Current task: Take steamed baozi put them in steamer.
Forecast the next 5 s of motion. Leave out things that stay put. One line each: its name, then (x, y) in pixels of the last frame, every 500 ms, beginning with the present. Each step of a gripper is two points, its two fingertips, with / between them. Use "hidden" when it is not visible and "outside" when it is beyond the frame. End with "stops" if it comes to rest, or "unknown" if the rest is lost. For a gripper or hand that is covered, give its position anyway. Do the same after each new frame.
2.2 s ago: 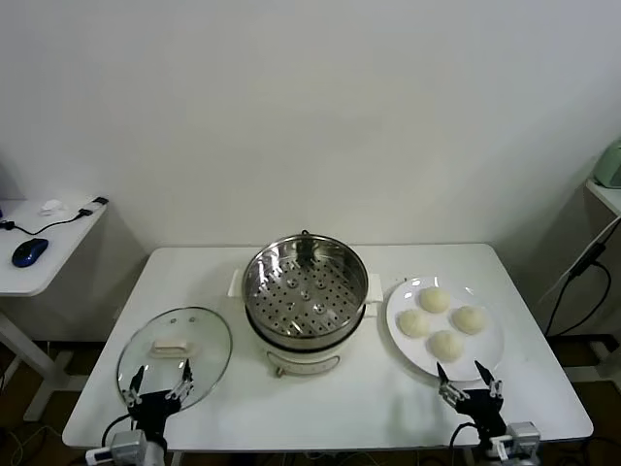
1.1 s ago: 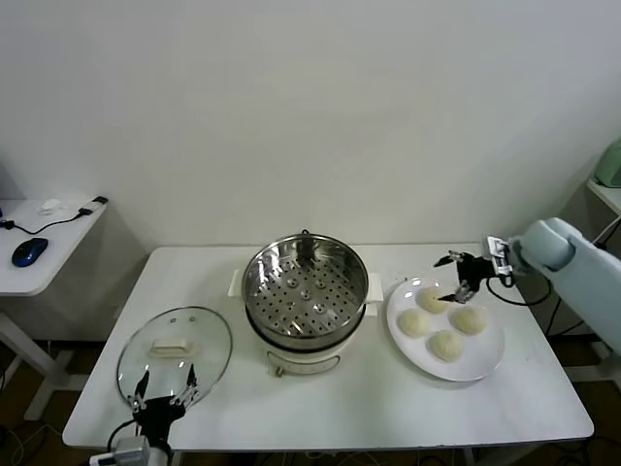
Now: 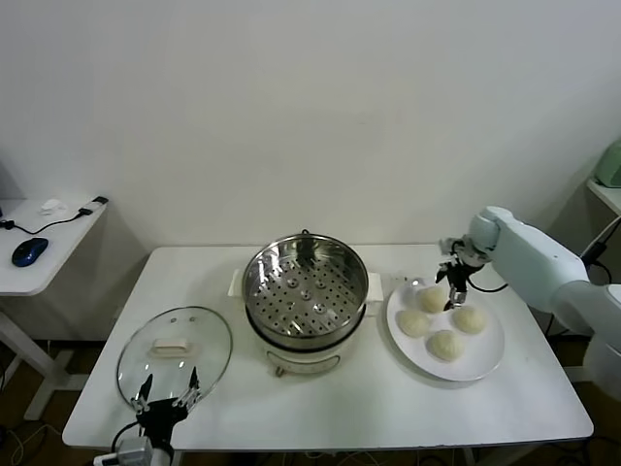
white baozi: (434, 299) (403, 278) (371, 257) (344, 242) (331, 251) (319, 260) (309, 267) stops
robot's right gripper: (438, 287)/(444, 312) (434, 283)/(439, 304) (388, 217)/(402, 239) (321, 250)/(348, 262) (305, 256)/(330, 264) (294, 256)/(325, 268) (330, 233)/(364, 250) (410, 268)/(438, 298) (429, 297)/(440, 330) (417, 309)/(421, 338) (416, 302)/(419, 326)

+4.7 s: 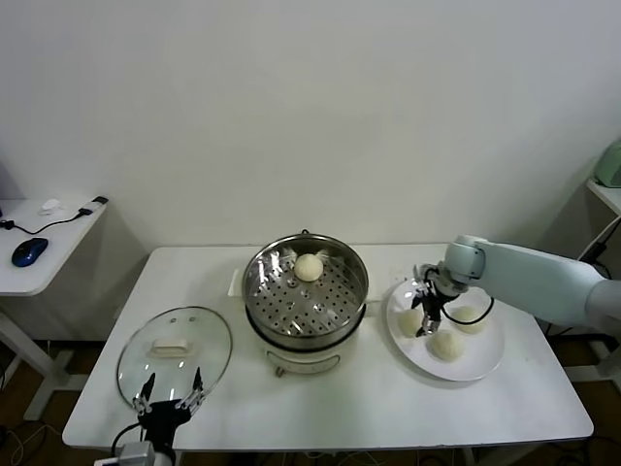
white baozi: (412, 322) (407, 299) (364, 251) (299, 271) (285, 283) (277, 291) stops
white baozi: (446, 345) (446, 345) (446, 345) (446, 345) (446, 345) (446, 345) (446, 344) (446, 344) (446, 343) (436, 314) (388, 267)
robot's left gripper: (154, 374)/(198, 367) (158, 369)/(201, 364) (159, 362)/(203, 356) (160, 360)/(204, 355) (162, 359)/(206, 354) (163, 357)/(206, 352) (161, 358)/(205, 353) (157, 366)/(202, 360) (155, 368)/(200, 362) (156, 366)/(201, 360) (160, 363)/(205, 358)
robot's right gripper: (415, 311)/(418, 335) (416, 278)/(420, 302) (341, 237)/(345, 265) (295, 265)/(297, 292) (280, 275)/(280, 306) (318, 254)/(327, 287) (430, 279)/(443, 313) (451, 318)/(461, 352) (447, 329)/(453, 359) (441, 308)/(448, 334) (363, 234)/(381, 258)

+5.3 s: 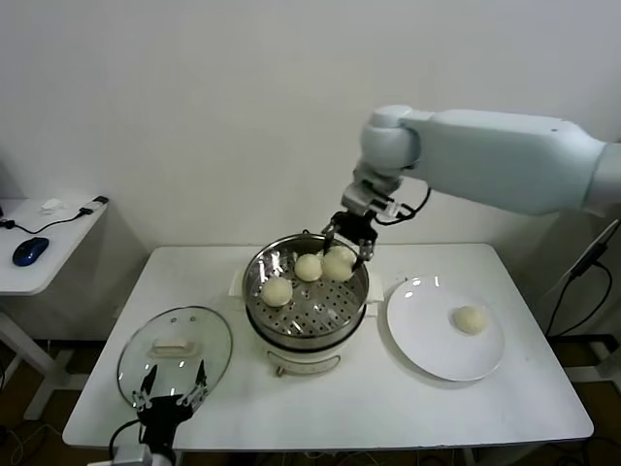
white baozi: (339, 263) (310, 306) (302, 319) stops
white baozi: (470, 319) (470, 319) (470, 319) (470, 319) (470, 319) (469, 319) (468, 319) (443, 278) (408, 247) (345, 260) (338, 283)
robot's right gripper: (321, 264)/(349, 279) (294, 306)/(325, 311) (281, 315)/(320, 320) (336, 257)/(373, 271) (457, 246)/(482, 275) (479, 290)/(493, 321) (468, 305)/(477, 333) (463, 287)/(470, 309) (397, 225)/(404, 249) (339, 251)/(343, 277) (339, 275)/(342, 299)

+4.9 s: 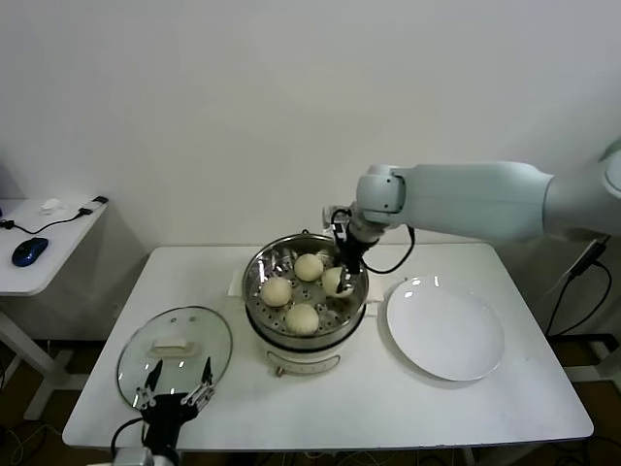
glass lid with white handle: (175, 359) (175, 359) (175, 359) (175, 359) (175, 359) (175, 359) (175, 359) (175, 359) (175, 359) (172, 358) (147, 339)
robot's left gripper: (162, 361)/(208, 357) (162, 360)/(208, 357) (162, 355)/(209, 351) (160, 347)/(206, 345) (153, 338)/(200, 339) (130, 332)/(174, 341) (149, 345)/(170, 363) (162, 333)/(174, 351) (165, 328)/(172, 342) (167, 333)/(168, 337) (141, 315)/(143, 317)
robot's right gripper: (339, 270)/(342, 295) (334, 270)/(337, 302) (336, 209)/(331, 242) (418, 180)/(392, 201) (470, 245)/(437, 257) (477, 317)/(443, 323) (475, 345)/(439, 349) (479, 355)/(442, 358) (479, 359)/(442, 362) (477, 359)/(440, 362) (477, 352)/(440, 356)

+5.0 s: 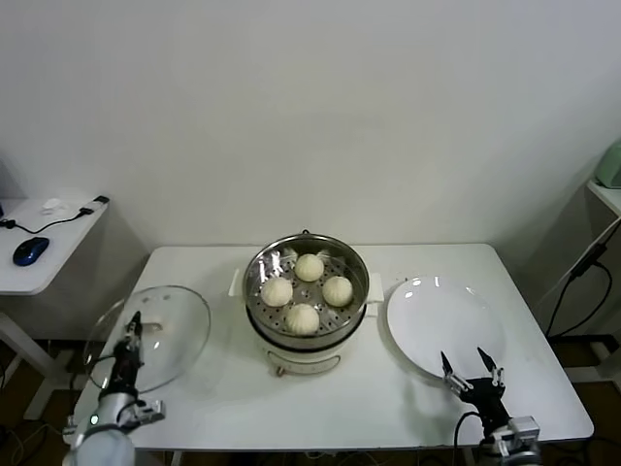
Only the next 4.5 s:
glass lid with white handle: (147, 339) (181, 293) (259, 278) (302, 281) (308, 285) stops
robot's left gripper: (141, 315)/(143, 317) (151, 256)/(153, 258) (246, 245)/(247, 248) (298, 243)/(298, 245) (301, 248)/(301, 251) (301, 254)/(301, 257) (301, 253)/(302, 261) (290, 246)/(303, 271) (195, 243)/(237, 260) (156, 303)/(198, 307)
robot's right gripper: (477, 352)/(440, 356) (481, 348)/(443, 352) (485, 348)/(447, 352) (488, 350)/(450, 353) (492, 349)/(454, 350) (492, 349)/(453, 350) (489, 347)/(450, 349) (485, 348)/(446, 350) (485, 337)/(446, 338) (481, 332)/(442, 334)

